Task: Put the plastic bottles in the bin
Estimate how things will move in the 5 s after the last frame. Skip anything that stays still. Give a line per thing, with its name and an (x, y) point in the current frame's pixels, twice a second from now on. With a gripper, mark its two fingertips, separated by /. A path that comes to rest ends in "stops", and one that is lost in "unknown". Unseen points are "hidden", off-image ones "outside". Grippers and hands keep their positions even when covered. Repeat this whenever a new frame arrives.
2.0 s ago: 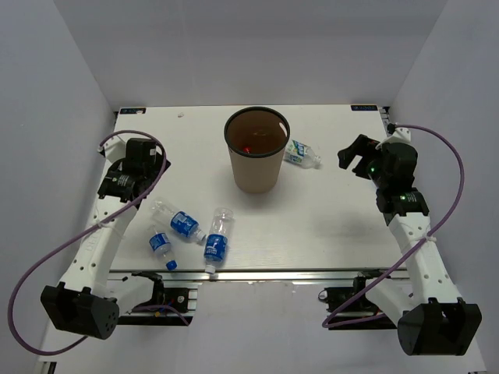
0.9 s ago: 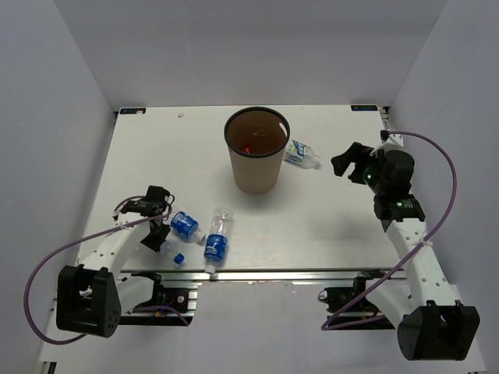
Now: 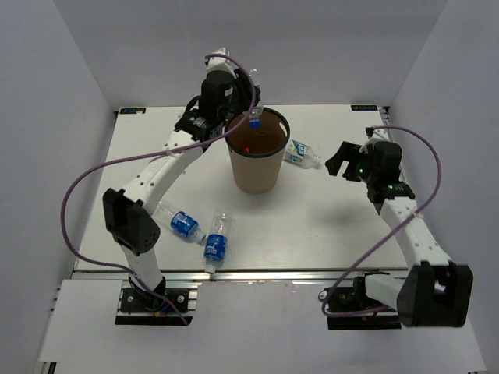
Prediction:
small bottle with blue cap: (254, 99) (254, 118) (247, 142) (247, 143) (247, 143) (247, 143) (247, 143) (247, 143) (247, 143) hidden hidden
bottle with green and white label: (300, 154) (300, 154) (300, 154) (310, 124) (322, 84) (252, 93) (265, 129) (270, 138) (270, 137) (269, 140) (269, 144)
blue-label bottle with white cap: (179, 221) (179, 221) (179, 221) (179, 221) (179, 221) (179, 221) (179, 221) (179, 208) (203, 118) (229, 98) (244, 128)
robot's left gripper: (244, 94)/(257, 90) (244, 93)/(269, 89) (193, 120)/(218, 110) (156, 167)/(177, 150) (152, 194)/(172, 175) (153, 207)/(170, 187) (156, 214)/(172, 194) (165, 215)/(172, 207) (182, 97)/(194, 88) (240, 91)/(266, 86) (225, 66)/(255, 58)
robot's right gripper: (327, 162)/(349, 166) (311, 136)/(327, 124) (293, 151)/(303, 136) (293, 154)/(297, 147) (315, 103)/(330, 93) (241, 99)/(250, 84) (242, 110)/(256, 90) (304, 133)/(330, 123) (353, 150)/(379, 156) (378, 159)/(401, 170) (377, 160)/(399, 167)

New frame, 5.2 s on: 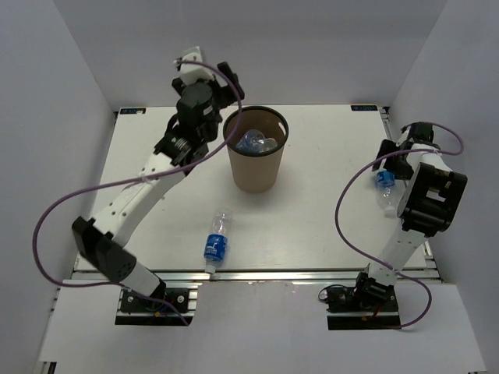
bottle with green and white label: (268, 146) (268, 146) (268, 146) (268, 146) (270, 148) (271, 151) (271, 151) (271, 151) (270, 152) (267, 153) (263, 155)
blue-label bottle with white cap: (386, 187) (381, 181) (337, 130) (286, 103) (262, 107) (263, 123) (263, 122) (263, 122) (261, 125) stops
blue-label bottle with white cap: (218, 240) (218, 240) (218, 240) (218, 240) (218, 240) (218, 240) (216, 211) (212, 102) (258, 105) (275, 118) (273, 127)
robot's left gripper: (205, 83)/(234, 74) (165, 138)/(191, 122) (170, 169)/(194, 153) (185, 204)/(209, 193) (203, 207)/(226, 200) (212, 219)/(235, 216) (221, 219)/(228, 218) (195, 93)/(207, 88) (269, 53)/(282, 53) (272, 92)/(284, 94) (258, 77)/(285, 80)
robot's right gripper: (374, 170)/(394, 177) (379, 175)/(388, 178) (336, 121)/(348, 120) (260, 68)/(270, 59) (250, 107)/(265, 96) (259, 92)/(280, 78) (290, 126)/(314, 116) (317, 138)/(345, 131) (332, 136)/(363, 133) (331, 137)/(362, 134) (329, 139)/(359, 135)

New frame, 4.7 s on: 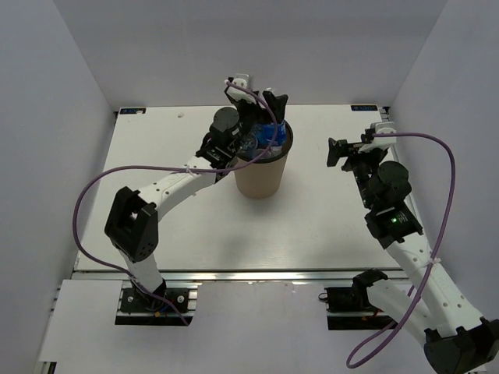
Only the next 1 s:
robot's left gripper: (260, 91)/(285, 95) (240, 56)/(269, 52) (155, 169)/(173, 151)
robot's right gripper: (331, 137)/(361, 134) (328, 141)/(358, 138) (320, 161)/(346, 163)

